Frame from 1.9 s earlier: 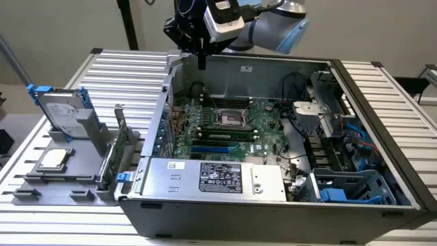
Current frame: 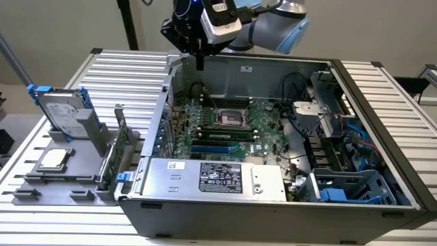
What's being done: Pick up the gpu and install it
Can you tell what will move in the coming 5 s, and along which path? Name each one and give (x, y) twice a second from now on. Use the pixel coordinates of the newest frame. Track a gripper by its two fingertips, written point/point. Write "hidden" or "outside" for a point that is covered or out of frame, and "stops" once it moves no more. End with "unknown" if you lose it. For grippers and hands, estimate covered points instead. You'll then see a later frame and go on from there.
gripper: (200, 69)/(199, 69) (193, 71)/(193, 71) (186, 74)/(186, 74) (179, 77)/(179, 77) (169, 80)/(169, 79) (160, 83)/(160, 83) (152, 86)/(151, 86) (142, 90)/(142, 90) (133, 93)/(133, 93) (124, 96)/(124, 96) (115, 100)/(115, 100)

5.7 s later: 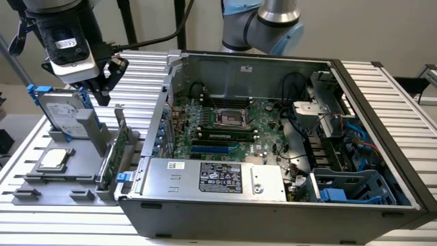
gripper: (105, 105)/(105, 105) (100, 111)/(100, 111) (98, 113)/(97, 113) (98, 113)/(97, 113) (98, 113)/(97, 113) (100, 113)/(95, 113) (105, 114)/(90, 113) (108, 117)/(90, 116) (109, 121)/(91, 120) (110, 124)/(93, 123) (112, 128)/(95, 127)

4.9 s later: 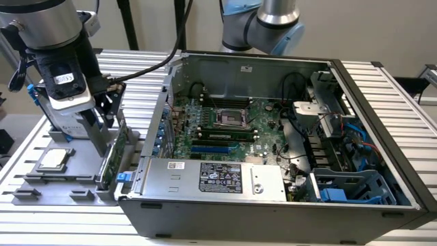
gripper: (112, 127)/(94, 126) (113, 130)/(96, 129) (116, 133)/(95, 132) (119, 136)/(95, 135) (120, 139)/(96, 138) (120, 142)/(97, 141) (121, 146)/(98, 144) (121, 149)/(99, 147) (122, 152)/(101, 150) stops

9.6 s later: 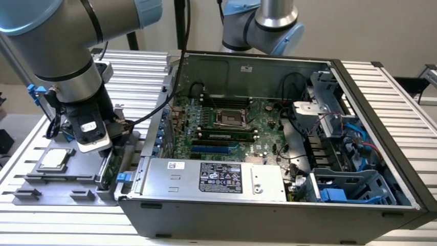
green graphics card: (113, 152) (113, 152) (113, 152) (113, 152) (113, 152) (113, 152) (111, 150) (109, 147) (105, 142) (101, 136) (98, 129)
gripper: (118, 154)/(110, 154) (117, 154)/(109, 154) (117, 154)/(109, 154) (117, 154)/(109, 154) (117, 154)/(109, 154) (117, 154)/(109, 154) (116, 152)/(107, 152) (113, 148)/(105, 148) (110, 141)/(102, 141) (107, 134)/(98, 134) (103, 126)/(94, 126)

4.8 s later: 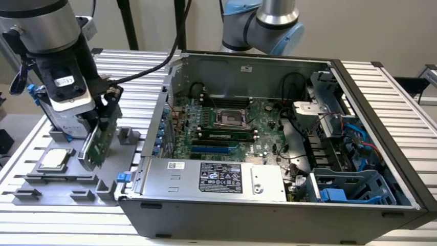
green graphics card: (99, 132) (97, 125) (97, 119) (103, 110) (112, 101) (121, 93) (132, 87) (147, 88) (161, 90) (176, 92) (192, 93)
gripper: (105, 129)/(96, 129) (101, 121)/(92, 121) (102, 112)/(92, 112) (109, 102)/(99, 102) (119, 92)/(108, 92) (129, 81)/(118, 80) (142, 76)/(131, 75) (157, 76)/(146, 75) (172, 77)/(161, 76) (187, 78)/(176, 78) (201, 80)/(191, 80)

